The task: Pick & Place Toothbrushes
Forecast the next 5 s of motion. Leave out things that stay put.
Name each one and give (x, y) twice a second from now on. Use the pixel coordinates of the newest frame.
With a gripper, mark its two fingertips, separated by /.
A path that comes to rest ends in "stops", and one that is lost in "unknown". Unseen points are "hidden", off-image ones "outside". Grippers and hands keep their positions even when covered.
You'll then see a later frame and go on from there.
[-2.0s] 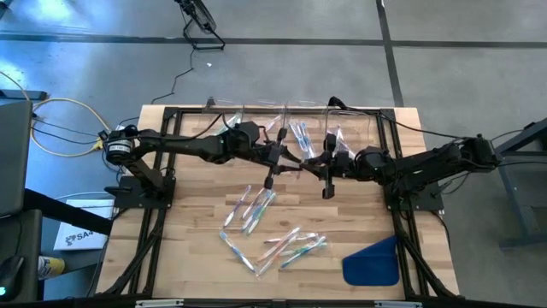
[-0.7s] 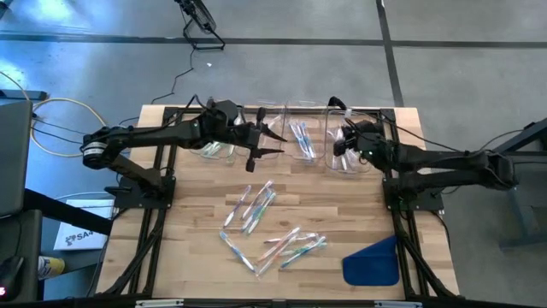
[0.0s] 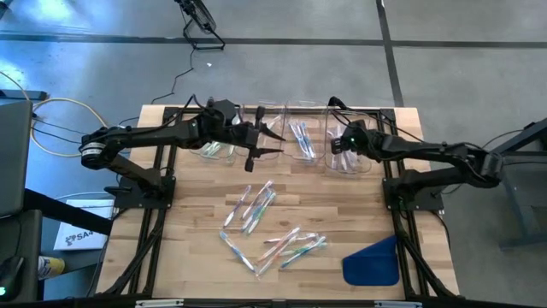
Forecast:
purple wrapped toothbrush: (237, 206) (237, 206) (237, 206) (237, 206) (237, 206) (237, 206) (237, 206) (237, 206) (238, 208) (240, 202) (246, 177)
orange wrapped toothbrush: (257, 199) (257, 199) (257, 199) (257, 199) (257, 199) (257, 199) (257, 199) (257, 200) (265, 211) (271, 220) (271, 220)
blue wrapped toothbrush: (256, 210) (256, 210) (256, 210) (256, 210) (256, 210) (256, 210) (256, 210) (256, 210) (262, 220) (266, 228) (266, 228)
green wrapped toothbrush: (261, 214) (261, 214) (261, 214) (261, 214) (261, 214) (261, 214) (261, 214) (261, 214) (269, 226) (274, 235) (274, 235)
robot's left gripper: (286, 141)/(284, 151) (277, 148)/(274, 157) (259, 160)/(257, 167) (242, 173)/(243, 181) (228, 199)/(230, 206) (230, 212)/(231, 219) (232, 216)/(233, 223) (233, 216)/(235, 222) (234, 216)/(234, 218) (226, 201)/(226, 202) (231, 182)/(231, 183)
robot's right gripper: (341, 137)/(347, 136) (328, 135)/(334, 131) (325, 145)/(324, 137) (319, 150)/(319, 143) (313, 149)/(313, 142) stops

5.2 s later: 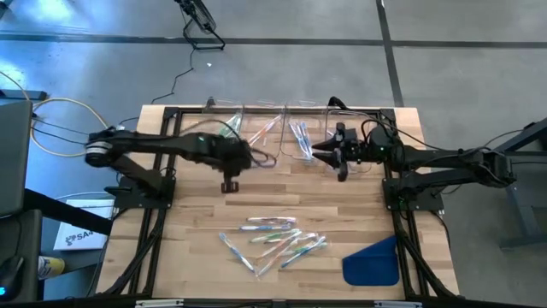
purple wrapped toothbrush: (250, 165) (270, 151) (286, 154) (295, 157) (296, 159) (302, 161) (302, 160) (303, 157) (311, 149) (344, 134) (341, 144)
robot's left gripper: (239, 171)/(239, 171) (270, 151)/(270, 152) (288, 156)/(288, 157) (294, 161)/(294, 162) (295, 162)/(295, 162) (301, 165)/(301, 166) (301, 165)/(301, 166) (302, 161)/(300, 167) (291, 150)/(289, 161) (284, 146)/(282, 157) (284, 146)/(282, 157)
robot's right gripper: (312, 153)/(312, 147) (313, 155)/(312, 148) (300, 157)/(301, 149) (298, 159)/(298, 151) (299, 161)/(299, 157) (298, 162)/(298, 158) (298, 157)/(298, 156) (298, 158)/(298, 157) (307, 148)/(307, 147) (342, 127)/(343, 126) (344, 136)/(344, 136)

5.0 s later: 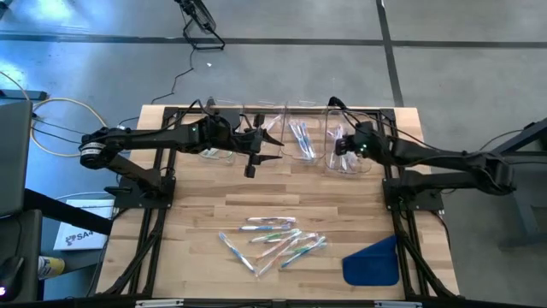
robot's left gripper: (284, 146)/(282, 157) (283, 146)/(281, 157) (283, 144)/(281, 155) (283, 144)/(281, 155) (273, 155)/(270, 165) (266, 155)/(264, 165) (267, 161)/(263, 171) (244, 197)/(236, 204) (240, 216)/(232, 222) (231, 224)/(222, 229) (231, 214)/(223, 220)
robot's right gripper: (344, 136)/(344, 136) (344, 142)/(345, 142) (342, 143)/(346, 142) (339, 136)/(344, 134) (326, 139)/(328, 135) (319, 148)/(319, 144) (310, 164)/(310, 160) (307, 175)/(308, 170) (305, 178)/(306, 173) stops

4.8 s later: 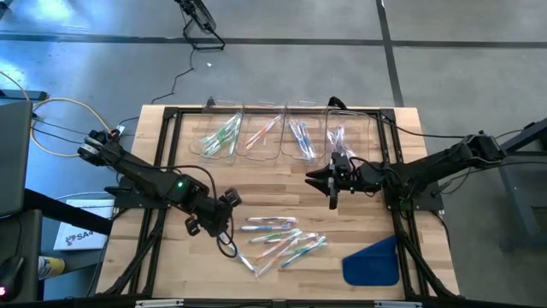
robot's left gripper: (231, 216)/(222, 222) (232, 214)/(223, 218) (229, 214)/(220, 217) (232, 219)/(223, 224) (231, 222)/(223, 226) (228, 226)/(219, 230) (223, 224)/(214, 228) (227, 237)/(219, 241) (228, 237)/(220, 243) (227, 239)/(219, 245) (224, 243)/(222, 245)

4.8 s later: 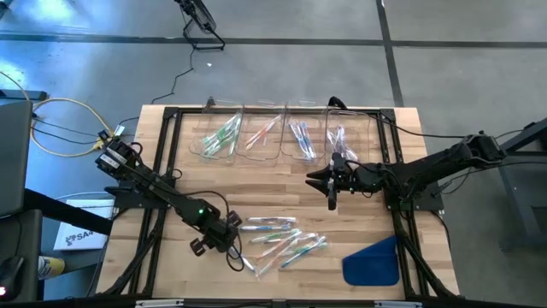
blue wrapped toothbrush: (238, 252) (233, 258) (239, 236) (259, 197) (288, 167) (304, 170) (310, 162) (317, 162) (318, 163) (318, 163) (320, 155)
robot's left gripper: (226, 241)/(220, 245) (220, 249)/(219, 249) (229, 229)/(229, 229) (247, 184)/(246, 184) (279, 160)/(279, 160) (293, 167)/(293, 167) (299, 162)/(299, 162) (305, 162)/(305, 162) (305, 163)/(305, 163) (305, 163)/(305, 163) (304, 157)/(302, 164)
robot's right gripper: (306, 180)/(307, 175) (306, 180)/(307, 175) (306, 181)/(307, 176) (316, 190)/(315, 184) (313, 179)/(313, 172) (307, 177)/(309, 165) (309, 170)/(312, 156) (309, 171)/(310, 160) (310, 162)/(311, 159) stops

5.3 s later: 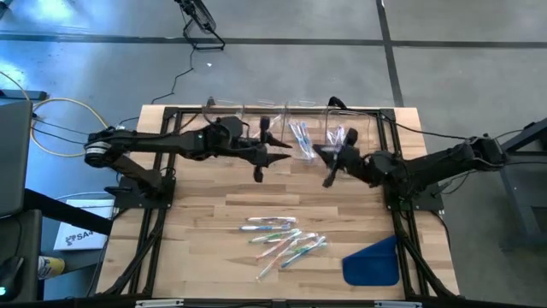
blue wrapped toothbrush: (321, 148) (305, 132) (302, 137) stops
robot's left gripper: (293, 148)/(292, 156) (274, 145)/(272, 152) (269, 148)/(268, 156) (269, 148)/(268, 156) (269, 148)/(268, 156) (269, 148)/(267, 156) (269, 149)/(268, 157) (280, 175)/(277, 182) (270, 189)/(268, 195) (270, 195)/(268, 201) (266, 206)/(263, 211)
robot's right gripper: (313, 146)/(313, 146) (299, 125)/(300, 125) (298, 123)/(298, 122) (304, 128)/(304, 128) (303, 128)/(308, 124) (302, 120)/(308, 114) (304, 122)/(308, 116) (286, 144)/(289, 135) (294, 161)/(298, 152) (313, 175)/(317, 166) (323, 179)/(329, 169)

